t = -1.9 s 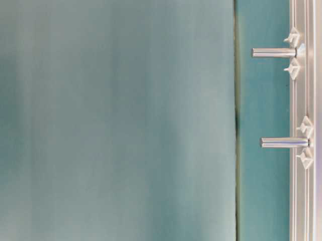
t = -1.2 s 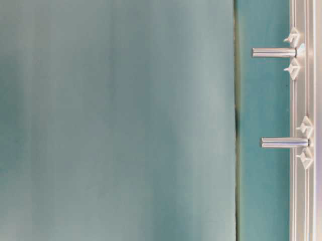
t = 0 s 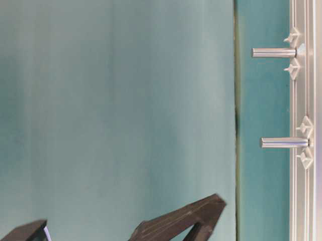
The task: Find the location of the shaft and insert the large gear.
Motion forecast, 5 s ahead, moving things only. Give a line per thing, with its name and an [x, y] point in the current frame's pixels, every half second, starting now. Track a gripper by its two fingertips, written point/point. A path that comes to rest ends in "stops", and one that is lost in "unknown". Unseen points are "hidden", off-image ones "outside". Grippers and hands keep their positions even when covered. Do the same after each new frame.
robot's left gripper: [207, 202]/[208, 203] [264, 190]/[265, 192] [294, 179]/[296, 180] outside outside outside outside outside outside outside outside

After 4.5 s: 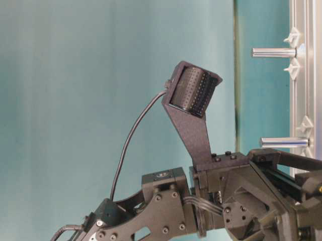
large blue gear: hidden hidden hidden hidden [321, 161] [299, 146] [243, 116] [216, 90] [218, 63] [232, 53] [245, 49]
robot's left gripper: outside outside outside outside outside [266, 131]/[298, 150] [206, 102]/[223, 114] [186, 79]/[198, 84] [189, 56]/[202, 57] [209, 44]/[224, 44] [219, 45]/[235, 44]

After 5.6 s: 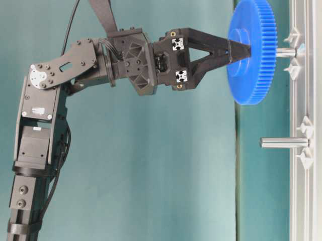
large blue gear: [252, 51] [252, 51] [251, 51] [251, 51] [251, 51] [252, 51] [253, 51] [280, 52] [286, 52] stops
robot's left gripper: [225, 50]/[242, 48] [223, 51]/[240, 49] [224, 52]/[241, 50] [224, 53]/[241, 50] [224, 53]/[241, 50] [222, 54]/[242, 51] [220, 55]/[238, 52] [221, 53]/[239, 51] [205, 46]/[221, 40] [195, 44]/[209, 38] [196, 46]/[210, 40]

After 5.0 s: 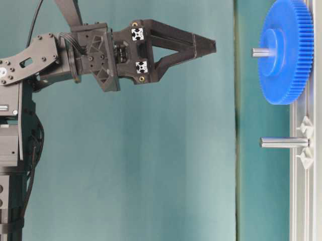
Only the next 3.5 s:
robot's left gripper: [197, 46]/[210, 40] [197, 49]/[211, 42] [201, 50]/[215, 43] stops

